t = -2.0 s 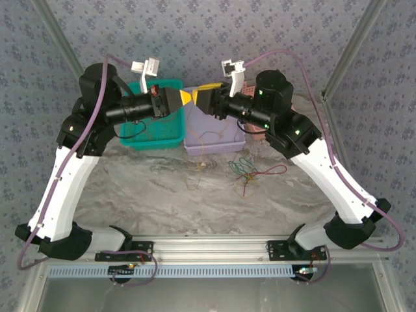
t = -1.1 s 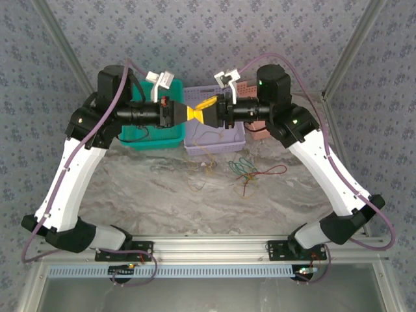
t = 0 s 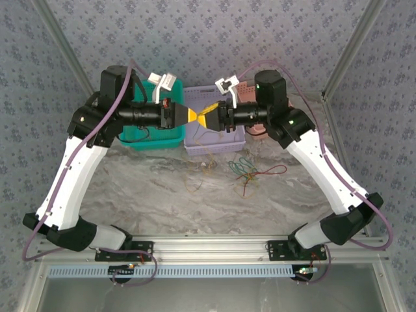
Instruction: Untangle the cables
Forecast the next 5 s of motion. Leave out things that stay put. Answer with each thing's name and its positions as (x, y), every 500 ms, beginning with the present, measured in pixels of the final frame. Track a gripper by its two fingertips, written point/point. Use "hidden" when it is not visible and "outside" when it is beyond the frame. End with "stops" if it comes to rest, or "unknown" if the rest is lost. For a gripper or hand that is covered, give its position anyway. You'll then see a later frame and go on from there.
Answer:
yellow cable: (198, 175) (198, 175) (202, 178) (203, 177) (204, 178) (205, 179) (206, 180) (198, 180) (184, 179) (173, 182) (220, 147)
yellow cable: (205, 150) (206, 147) (248, 159) (252, 159) (255, 159) (258, 159) (259, 160) (259, 159) (256, 158) (248, 159) (278, 114)
robot's left gripper: (195, 117)/(195, 117) (189, 115)/(195, 114) (158, 163)/(170, 157) (174, 157)/(178, 154) (183, 172)/(193, 170) (190, 167)/(201, 166) (199, 166)/(199, 166) (185, 166)/(185, 166) (167, 159)/(167, 159) (152, 166)/(152, 166) (219, 136)/(219, 136)
robot's right gripper: (198, 119)/(199, 116) (201, 118)/(202, 118) (256, 135)/(257, 135) (262, 138)/(263, 138) (266, 137)/(266, 137) (272, 138)/(272, 138) (273, 138)/(273, 138) (273, 138)/(273, 138) (274, 131)/(275, 131) (276, 121)/(276, 121) (290, 64)/(291, 64)

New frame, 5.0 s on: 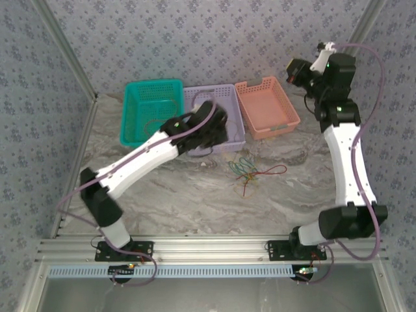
yellow cable: (220, 147) (234, 118) (225, 126) (215, 135) (212, 135) stops
yellow cable: (278, 114) (273, 95) (248, 102) (223, 110) (217, 117) stops
yellow cable: (246, 183) (246, 183) (246, 183) (246, 183) (246, 183) (246, 183) (246, 183) (246, 183) (237, 182) (195, 177) (164, 176)
robot's left gripper: (221, 135)/(221, 135) (246, 104)/(246, 104) (204, 101)/(204, 101) (203, 120)/(203, 120) (194, 134)/(207, 129) (191, 124)/(204, 120) (212, 191)/(224, 189) (228, 198)/(239, 193) (233, 188)/(233, 188) (186, 166)/(186, 166) (150, 162)/(150, 162)
robot's right gripper: (291, 63)/(291, 63) (288, 51)/(288, 51) (236, 45)/(237, 45) (215, 72)/(216, 72) (210, 85)/(220, 87) (239, 90)/(249, 92) (261, 167)/(271, 171) (265, 170)/(275, 178) (259, 166)/(262, 170) (260, 162)/(260, 163) (260, 160)/(262, 162)

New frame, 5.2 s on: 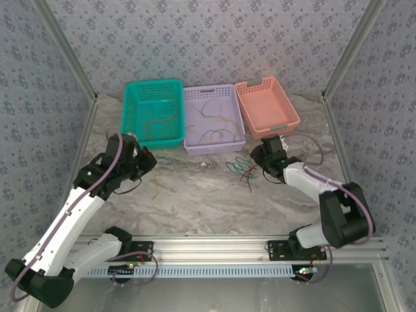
yellow cable: (159, 177) (180, 172) (181, 167) (183, 162) (184, 157) (184, 128) (186, 101) (195, 91) (205, 100) (207, 114) (208, 117)
robot's left gripper: (153, 160)/(153, 160) (164, 153)/(164, 153) (164, 140)/(164, 140) (164, 141)/(164, 141) (166, 141)/(166, 141) (167, 104)/(167, 104) (167, 71)/(167, 71) (188, 76)/(188, 76) (197, 80)/(197, 80) (187, 92)/(199, 80) (196, 126)/(211, 118)
robot's right gripper: (256, 153)/(264, 160) (232, 158)/(241, 159) (207, 183)/(219, 184) (197, 190)/(207, 187) (205, 195)/(210, 192) (206, 197)/(207, 197) (206, 199)/(207, 199) (229, 146)/(230, 145) (218, 130)/(218, 130) (221, 131)/(231, 129) (261, 155)/(270, 161)

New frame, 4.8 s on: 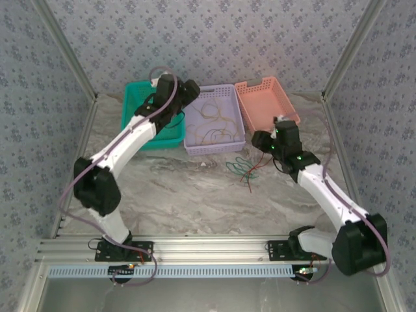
red cable: (258, 166) (258, 166) (260, 164) (264, 159) (281, 139) (265, 135) (257, 139) (252, 141) (249, 145) (246, 150) (236, 164)
robot's left gripper: (180, 100)/(194, 88) (210, 171)/(225, 166) (227, 177)/(237, 172) (230, 173)/(230, 173) (218, 173)/(218, 173) (236, 164)/(243, 166) (241, 174)/(246, 179) (242, 176)/(248, 182) (244, 173)/(244, 173) (236, 169)/(236, 169) (231, 169)/(231, 169)
robot's right gripper: (255, 136)/(266, 139) (257, 163)/(264, 170) (256, 164)/(259, 168) (261, 162)/(261, 163) (277, 141)/(278, 142) (263, 138)/(263, 139) (254, 142)/(254, 142) (250, 142)/(250, 142) (248, 146)/(248, 146) (247, 146)/(248, 147) (247, 149)/(251, 155)

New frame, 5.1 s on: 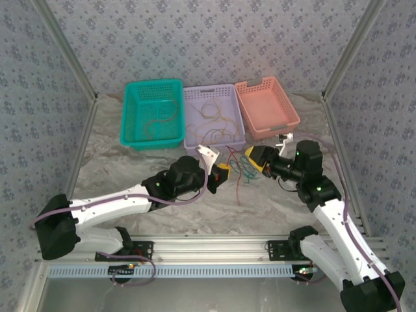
red cable: (233, 168) (230, 166) (225, 162) (219, 157) (213, 151) (203, 145) (194, 155) (186, 157) (182, 160) (179, 164) (174, 160)
robot's left gripper: (230, 169)/(230, 169) (227, 167)/(227, 167) (226, 164)/(226, 164) (217, 162)/(217, 162) (205, 153)/(205, 153) (157, 142)/(157, 142) (139, 144)/(139, 144) (129, 135)/(135, 139) (111, 122)/(138, 123) (162, 149)/(171, 132) (172, 142)/(173, 140)
robot's right gripper: (246, 152)/(250, 159) (243, 172)/(252, 176) (230, 182)/(241, 184) (218, 172)/(229, 172) (222, 168)/(222, 168) (238, 164)/(239, 164) (239, 166)/(239, 166) (226, 173)/(227, 172) (202, 158)/(203, 158) (187, 159)/(187, 159) (187, 164)/(187, 164)

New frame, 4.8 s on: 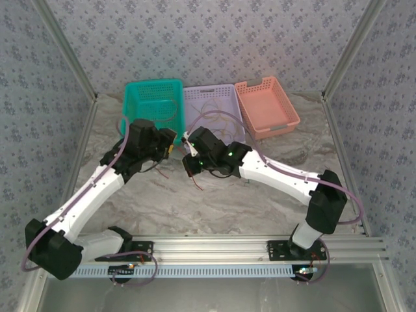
red cable: (177, 166) (169, 152) (157, 132) (156, 120) (161, 117) stops
green cable: (245, 168) hidden (245, 168) (245, 168) (245, 168) (245, 168) (245, 168) (244, 169) (242, 170) (240, 170) (235, 174)
robot's left gripper: (172, 144)/(174, 136) (167, 140)/(167, 140) (154, 107)/(154, 107) (156, 84)/(156, 84) (163, 100)/(183, 101) (186, 149)/(200, 148) (205, 169)/(218, 167) (218, 175)/(231, 171) (214, 177)/(226, 172) (219, 167)/(230, 165) (220, 164)/(225, 163)
robot's right gripper: (186, 163)/(186, 163) (184, 164)/(187, 163) (189, 153)/(199, 150) (196, 156)/(206, 152) (211, 150)/(223, 148) (254, 168)/(265, 172) (253, 174)/(258, 178) (255, 172)/(255, 173) (254, 173)/(254, 173) (251, 171)/(251, 172) (245, 169)/(245, 169)

